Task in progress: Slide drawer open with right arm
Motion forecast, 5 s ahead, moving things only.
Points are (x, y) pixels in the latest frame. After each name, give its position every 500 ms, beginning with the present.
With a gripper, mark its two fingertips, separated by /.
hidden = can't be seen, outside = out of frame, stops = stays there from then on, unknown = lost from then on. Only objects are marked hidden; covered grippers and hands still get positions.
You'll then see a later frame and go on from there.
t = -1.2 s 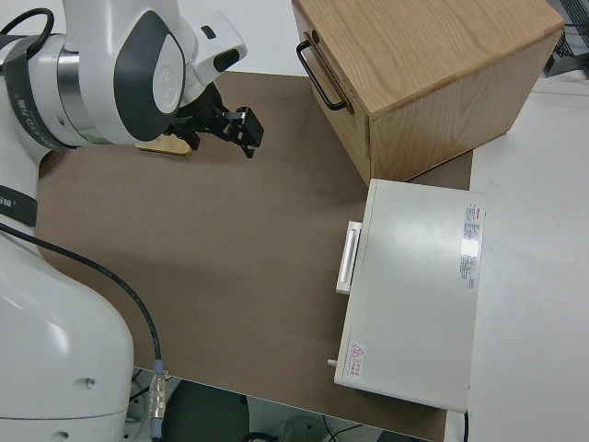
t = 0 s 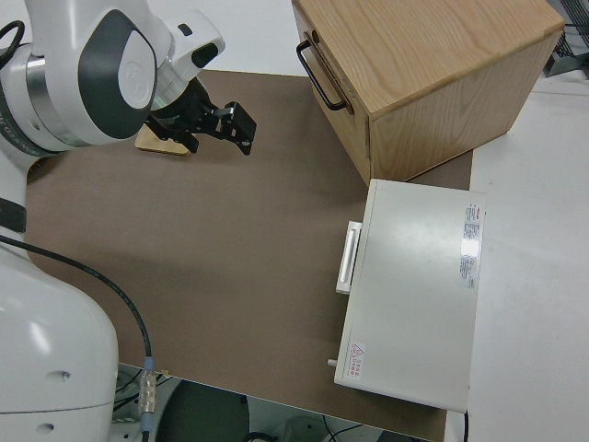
wooden drawer with black handle: (383, 63) (383, 63) (383, 63) (383, 63) (383, 63) (383, 63) (383, 63) (383, 63) (381, 63) (380, 64) (363, 71)
black two-finger gripper: (248, 154)/(194, 152) (240, 140)/(207, 153) (233, 126)/(220, 154) (226, 113)/(232, 155) (228, 114)/(235, 148) (232, 114)/(240, 140) (266, 97)/(273, 125) (299, 82)/(304, 110) (307, 81)/(311, 101) (316, 80)/(319, 93) (303, 88)/(305, 96)

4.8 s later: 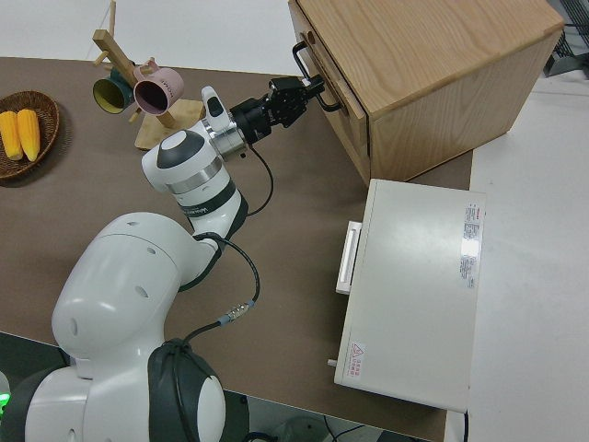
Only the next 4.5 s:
wooden drawer with black handle: (379, 64) (340, 82) (300, 99) (286, 107) (272, 114) stops
small green box: hidden hidden (282, 122) (267, 131) (252, 140) stops
black two-finger gripper: (321, 79)/(323, 87) (276, 101)/(277, 109) (230, 123)/(232, 131) (199, 127)/(205, 142) (167, 130)/(178, 154) (146, 143)/(159, 168) (142, 146)/(149, 171) (145, 144)/(143, 168) (167, 144)/(150, 163) (238, 149)/(190, 147)

